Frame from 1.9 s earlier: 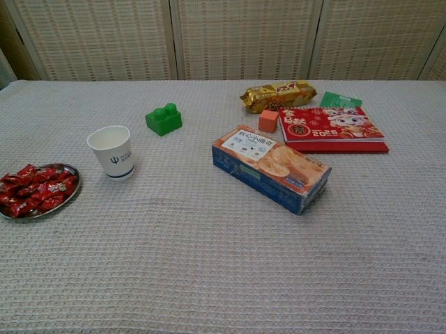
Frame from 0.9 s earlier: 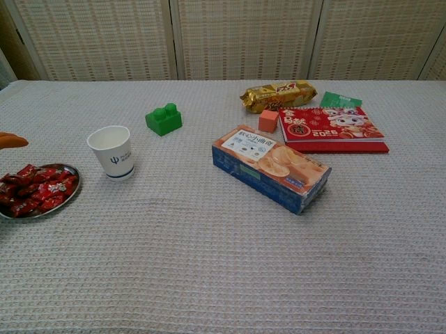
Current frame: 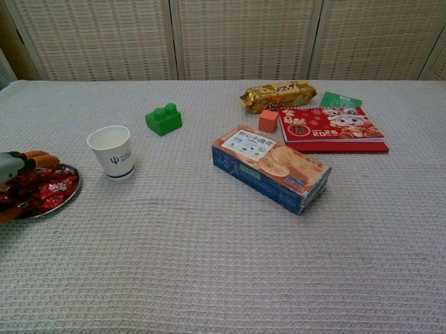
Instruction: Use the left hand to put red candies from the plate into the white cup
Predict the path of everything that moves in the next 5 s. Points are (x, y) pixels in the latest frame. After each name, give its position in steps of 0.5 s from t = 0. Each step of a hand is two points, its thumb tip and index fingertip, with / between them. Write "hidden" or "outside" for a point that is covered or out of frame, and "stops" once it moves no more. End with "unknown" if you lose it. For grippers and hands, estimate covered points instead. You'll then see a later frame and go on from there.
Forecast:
red wrapped candy: (46, 190) (46, 190) (44, 190) (40, 190) (33, 178) (41, 148) (91, 119) hidden hidden hidden hidden
red wrapped candy: (51, 203) (51, 202) (49, 203) (45, 206) (41, 207) (40, 207) (40, 207) (40, 207) (40, 207) (40, 207) (44, 203)
red wrapped candy: (59, 189) (59, 187) (60, 189) (58, 195) (57, 198) (57, 199) (57, 199) (57, 199) (57, 199) (57, 199) (60, 194)
red wrapped candy: (67, 183) (67, 183) (68, 186) (68, 192) (70, 204) (71, 209) stops
red wrapped candy: (24, 207) (26, 204) (26, 202) (26, 203) (26, 203) (26, 203) (26, 203) (26, 203) (26, 203) (26, 203) (30, 199)
left robot hand with orange fingertips: (25, 209)/(59, 161) (33, 207)/(65, 169) (36, 204)/(61, 177) (37, 197)/(51, 183) (34, 182)/(37, 176) (45, 149)/(44, 146) (96, 120)/(95, 117) (111, 131)/(129, 113) (41, 180)/(73, 131) (18, 214)/(58, 165) (23, 213)/(57, 173)

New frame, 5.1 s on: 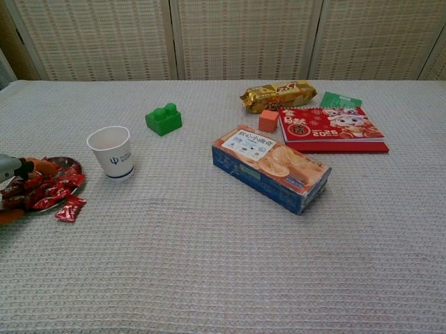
red wrapped candy: (45, 202) (50, 197) (49, 197) (49, 197) (46, 194) (42, 191) (47, 174) (82, 123) (117, 126) (116, 134) hidden
red wrapped candy: (61, 193) (68, 186) (68, 190) (66, 194) (65, 198) (61, 201) stops
red wrapped candy: (31, 198) (33, 196) (29, 199) (27, 197) (24, 196) (21, 199) stops
red wrapped candy: (12, 202) (14, 201) (11, 201) (5, 206) (4, 209) stops
left robot hand with orange fingertips: (24, 211)/(57, 173) (33, 208)/(59, 182) (39, 207)/(63, 184) (43, 205)/(56, 190) (40, 197)/(50, 190) (39, 183)/(44, 185) (45, 165)/(50, 168) (81, 113)/(86, 117) (115, 118)/(121, 122) (114, 129)/(125, 123) (82, 151)/(106, 124)

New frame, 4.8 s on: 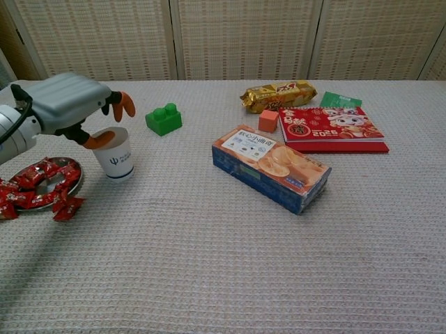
round metal plate of candies: (42, 183) (42, 183) (42, 183) (41, 183) (38, 182) (31, 182) stops
red wrapped candy: (8, 188) (8, 188) (8, 188) (8, 189) (5, 194) (4, 200) (6, 200) (1, 191) (41, 139) (94, 123) (103, 145)
red wrapped candy: (21, 199) (21, 199) (21, 199) (22, 199) (22, 199) (18, 206) (20, 214) stops
red wrapped candy: (6, 211) (6, 211) (6, 211) (3, 212) (2, 212) (2, 216) stops
left robot hand with orange fingertips: (114, 133)/(133, 116) (33, 177)/(65, 135) (0, 207)/(38, 158) (0, 214)/(33, 178) (0, 212)/(17, 191) (0, 211)/(12, 199) (9, 202)/(11, 198) (6, 194)/(5, 187) (55, 137)/(51, 132) (109, 122)/(106, 118) (111, 137)/(128, 118)

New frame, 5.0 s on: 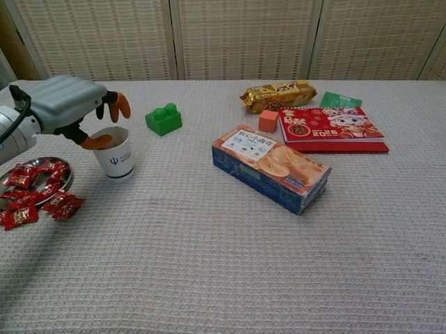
round metal plate of candies: (30, 183) (30, 183) (30, 183) (26, 182) (38, 180) (47, 175) (52, 173) stops
red wrapped candy: (21, 216) (21, 216) (21, 216) (21, 216) (22, 216) (32, 214) (36, 213) stops
left robot hand with orange fingertips: (111, 137)/(128, 118) (44, 174)/(71, 131) (5, 204)/(18, 152) (0, 223)/(6, 173) (0, 224)/(37, 170) (0, 219)/(38, 166) (0, 222)/(27, 173) (0, 231)/(8, 191) (0, 231)/(2, 207) (0, 223)/(0, 212) (7, 198)/(6, 192)

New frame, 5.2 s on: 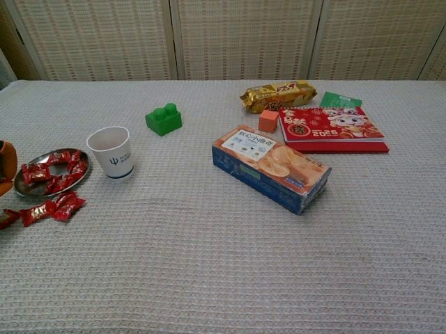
round metal plate of candies: (52, 173) (52, 173) (52, 173) (52, 173) (52, 173) (52, 173) (52, 173) (51, 172) (47, 174) (40, 179) (40, 180)
red wrapped candy: (2, 178) (88, 123) (102, 129) hidden hidden hidden hidden hidden hidden hidden hidden
red wrapped candy: (61, 202) (61, 202) (61, 202) (61, 202) (61, 202) (61, 202) (61, 203) (57, 205) (45, 210) (34, 212) (24, 211)
red wrapped candy: (69, 209) (69, 209) (69, 209) (69, 209) (69, 209) (69, 209) (69, 209) (69, 209) (67, 217) (70, 220) (70, 220)
red wrapped candy: (36, 213) (36, 213) (36, 213) (36, 213) (36, 213) (36, 213) (36, 214) (33, 215) (27, 218) (20, 221) (10, 220)
red wrapped candy: (6, 219) (6, 219) (6, 219) (6, 219) (6, 219) hidden hidden hidden (6, 223) (4, 224) (0, 230)
left robot hand with orange fingertips: (12, 184)/(10, 179) (98, 128)/(97, 123) (103, 142)/(113, 128) (69, 172)/(91, 144) (54, 201)/(86, 167) (54, 218)/(92, 184) (56, 223)/(96, 192) (50, 223)/(87, 196) (45, 223)/(70, 206) (46, 217)/(53, 215) (38, 218)/(42, 215)

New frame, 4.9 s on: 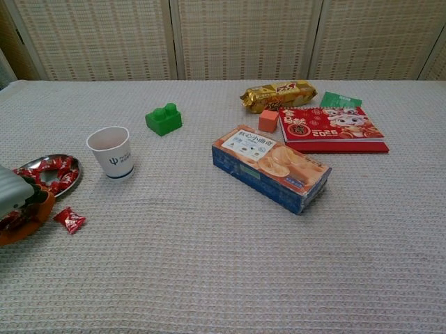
red wrapped candy: (25, 214) (21, 198) (44, 170) (92, 137) (108, 130) hidden (109, 148) stops
red wrapped candy: (11, 221) (8, 220) (6, 220) (6, 220) (6, 220) (6, 220) (6, 220) (5, 221) (2, 226) hidden hidden
red wrapped candy: (0, 230) (0, 234) (0, 236) (0, 236) (0, 236) (0, 236) (0, 236) (0, 236) (0, 237) (0, 239) (0, 245)
left robot hand with orange fingertips: (39, 221)/(43, 219) (35, 206)/(39, 202) (58, 176)/(62, 172) (107, 140)/(110, 136) (122, 136)/(134, 125) (97, 147)/(126, 115) (21, 194)/(47, 149) (0, 247)/(18, 203) (0, 247)/(12, 218) (0, 246)/(5, 232) (0, 244)/(1, 238)

